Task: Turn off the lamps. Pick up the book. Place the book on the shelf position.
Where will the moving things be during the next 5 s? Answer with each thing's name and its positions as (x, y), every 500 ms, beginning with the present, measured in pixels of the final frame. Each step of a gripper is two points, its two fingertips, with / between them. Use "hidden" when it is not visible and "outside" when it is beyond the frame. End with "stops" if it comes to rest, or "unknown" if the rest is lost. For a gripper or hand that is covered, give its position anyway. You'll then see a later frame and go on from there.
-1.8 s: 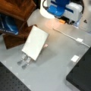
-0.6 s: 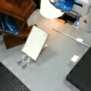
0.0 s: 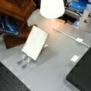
gripper: (77, 11)/(89, 16) (82, 14)/outside (83, 17)/outside (84, 19)/outside (87, 20)/outside (89, 24)/(89, 24) (88, 28)/(88, 28) (87, 33)/(87, 33) (85, 37)/(85, 37) (85, 39)/(85, 39) (84, 40)/(84, 40)

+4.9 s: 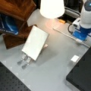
gripper: (84, 40)/(84, 40) (84, 41)/(84, 41) (84, 41)/(84, 41) (83, 42)/(83, 42) (84, 41)/(84, 41) (85, 36)/(85, 36) (87, 29)/(87, 29) (87, 26)/(87, 26) (84, 24)/(89, 27) (81, 22)/outside (79, 20)/(89, 25)

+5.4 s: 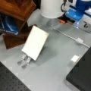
gripper: (73, 20)/(85, 26) (62, 22)/(73, 29) (54, 23)/(65, 30) (50, 26)/(61, 33) (46, 33)/(58, 40) (40, 38)/(53, 45) (40, 37)/(52, 44) (44, 35)/(54, 42) (44, 32)/(52, 39) (42, 31)/(50, 37) (41, 34)/(50, 38)

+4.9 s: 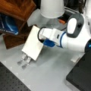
white book: (35, 43) (35, 43) (35, 43) (35, 43) (35, 43) (35, 43) (35, 41) (34, 38) (32, 32) (31, 27) (31, 21)
gripper: (41, 34)/(49, 38) (41, 33)/(50, 37) (41, 33)/(49, 37) (43, 35)/(47, 37) (45, 36)/(45, 36) (43, 35)/(44, 36) (42, 34)/(43, 34) (42, 30)/(43, 30) (40, 24)/(41, 24) (40, 21)/(41, 21) (41, 14)/(42, 15)

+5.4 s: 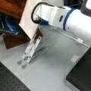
white book: (31, 15) (31, 9) (30, 6) (26, 4) (24, 2) (23, 1) (26, 3) (27, 5) (28, 6) stops
gripper: (41, 6)/(42, 7) outside outside outside outside outside outside outside outside outside outside

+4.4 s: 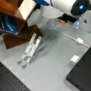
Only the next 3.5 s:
gripper: outside outside outside/(59, 3) (47, 5)/(62, 13) (45, 14)/(59, 21) (45, 18)/(57, 24) (46, 24)/(59, 30) (49, 29)/(61, 35)

